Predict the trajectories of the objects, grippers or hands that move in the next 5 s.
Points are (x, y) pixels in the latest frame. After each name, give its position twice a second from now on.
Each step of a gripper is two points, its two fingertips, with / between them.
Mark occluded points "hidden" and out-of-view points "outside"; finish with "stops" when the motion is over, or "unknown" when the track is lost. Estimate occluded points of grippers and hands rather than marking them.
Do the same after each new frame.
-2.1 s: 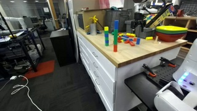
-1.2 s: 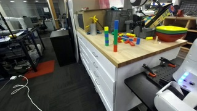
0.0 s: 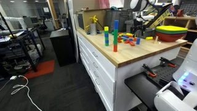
blue cylinder block: (138, 41) (138, 41) (138, 41) (138, 41) (138, 41) (139, 41) (139, 41) (140, 38) (140, 35) (140, 31) (139, 27)
gripper: (142, 36)/(134, 38) (142, 38)/(134, 39) (143, 40)/(135, 41) (144, 41)/(136, 42) (145, 40)/(136, 41) (142, 41)/(138, 41) (141, 41)/(138, 41) (141, 38)/(138, 39) (142, 36)/(139, 36) (141, 31)/(138, 32) (140, 27)/(137, 27)

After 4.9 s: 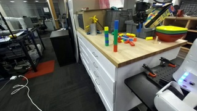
blue cylinder block: (139, 28) (138, 25) (138, 25) (133, 23) (130, 19) (127, 16) (124, 12) (122, 12) (120, 12) (119, 13) (117, 13)
gripper: (140, 28)/(138, 28) (140, 25)/(137, 26) (139, 25)/(136, 26) (134, 23)/(132, 23) (130, 18)/(127, 19) (129, 14)/(126, 14) (125, 12)/(122, 13) (123, 12)/(120, 13) (121, 12)/(119, 12) (120, 13)/(118, 13) (119, 13)/(116, 13)

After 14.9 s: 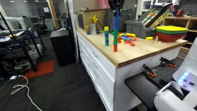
gripper: (118, 16)/(115, 16) (118, 16)/(115, 16) (119, 15)/(114, 16) (121, 13)/(112, 15) (121, 14)/(112, 15) (121, 14)/(112, 16) (121, 15)/(112, 16) (122, 16)/(114, 17) stops

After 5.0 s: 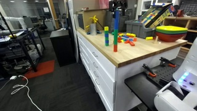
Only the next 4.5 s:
gripper: (123, 16)/(114, 18) (123, 16)/(114, 18) (123, 16)/(114, 18) (124, 17)/(115, 19) (122, 16)/(112, 17) (118, 12)/(109, 13) (116, 6)/(106, 6) (122, 9)/(112, 8) (133, 14)/(123, 14) (140, 19)/(131, 21)

